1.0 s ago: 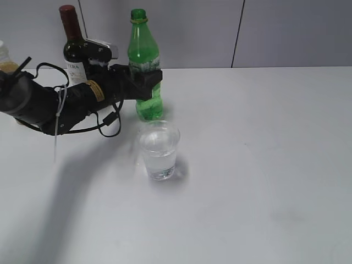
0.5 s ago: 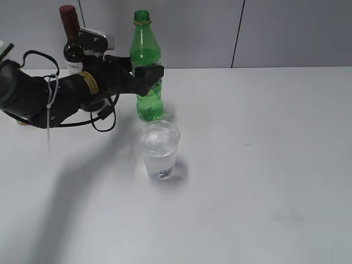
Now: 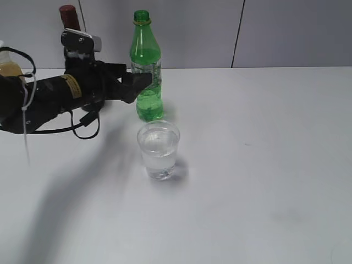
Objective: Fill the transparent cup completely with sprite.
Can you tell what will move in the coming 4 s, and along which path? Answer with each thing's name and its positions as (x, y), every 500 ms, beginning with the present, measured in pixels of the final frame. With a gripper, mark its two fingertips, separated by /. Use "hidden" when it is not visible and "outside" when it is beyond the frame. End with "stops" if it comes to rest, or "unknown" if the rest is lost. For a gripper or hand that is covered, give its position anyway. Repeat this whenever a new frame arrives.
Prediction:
robot's left gripper: (119, 67)/(142, 76) (67, 69)/(94, 78) outside/(26, 104) outside/(9, 142) outside outside outside stops

